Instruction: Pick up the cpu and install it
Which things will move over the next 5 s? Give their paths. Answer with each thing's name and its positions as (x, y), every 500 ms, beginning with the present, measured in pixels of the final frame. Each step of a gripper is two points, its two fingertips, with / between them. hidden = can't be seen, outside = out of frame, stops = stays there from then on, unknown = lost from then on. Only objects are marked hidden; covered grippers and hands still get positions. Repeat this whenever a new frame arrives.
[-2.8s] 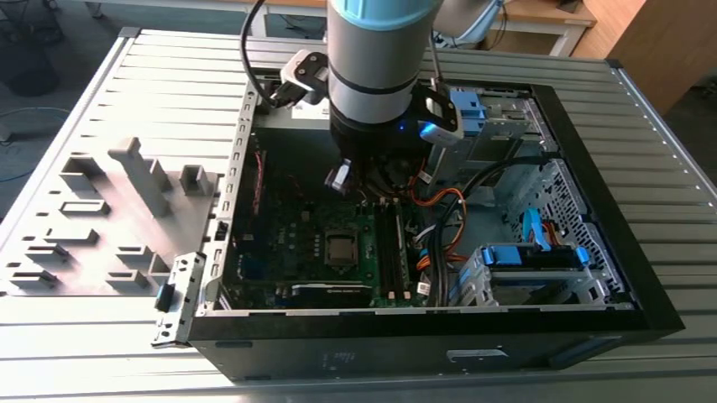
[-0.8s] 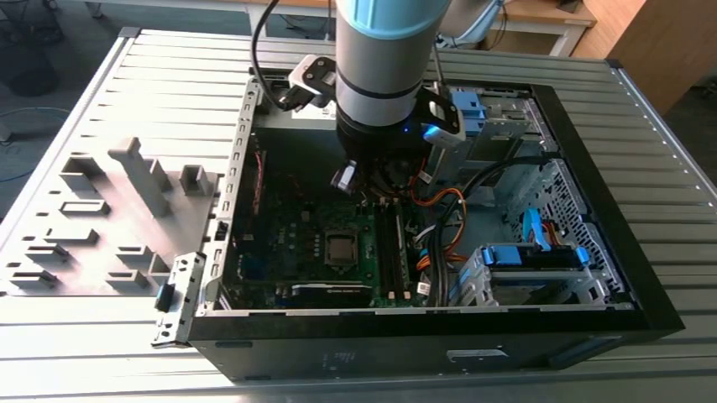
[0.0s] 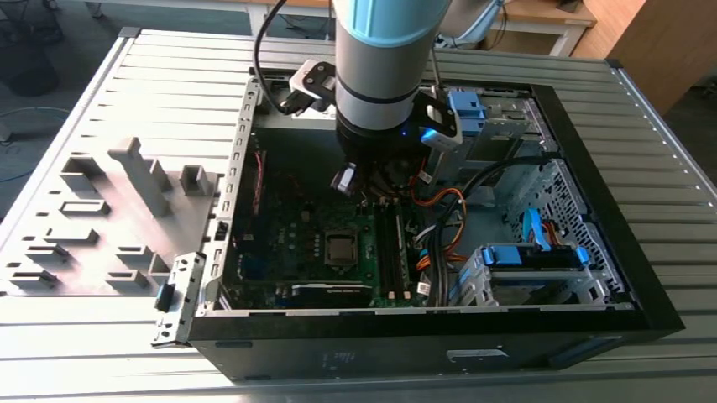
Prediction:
gripper: (366, 186)/(366, 187) (365, 187)/(365, 188) (363, 189)/(362, 189) (362, 192)/(362, 192) (362, 195)/(362, 196) (362, 200)/(362, 201) (362, 207)/(362, 207) (361, 212)/(361, 212) stops

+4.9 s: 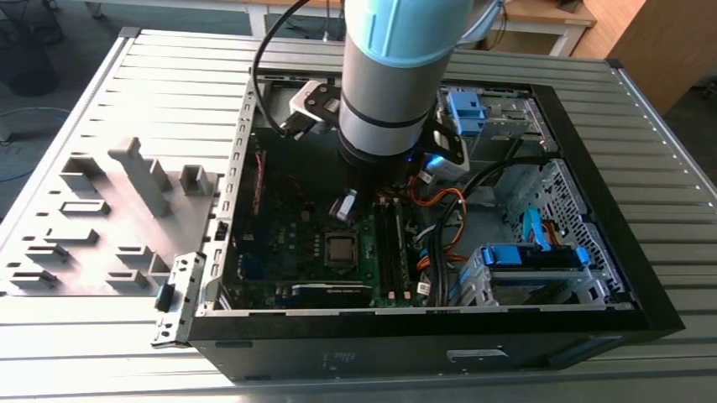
metal CPU socket lever: (360, 223) (360, 224) (360, 226) (360, 227) (360, 228) (360, 229) (360, 231) (360, 232) stops
gripper: (364, 214)/(364, 214) (367, 214)/(367, 214) (367, 216)/(367, 216) (365, 219)/(365, 219) (363, 222)/(362, 222) (363, 225)/(363, 225) (364, 227)/(364, 227) (364, 230)/(364, 231) (363, 234)/(363, 234) (363, 237)/(363, 237) (363, 241)/(363, 241)

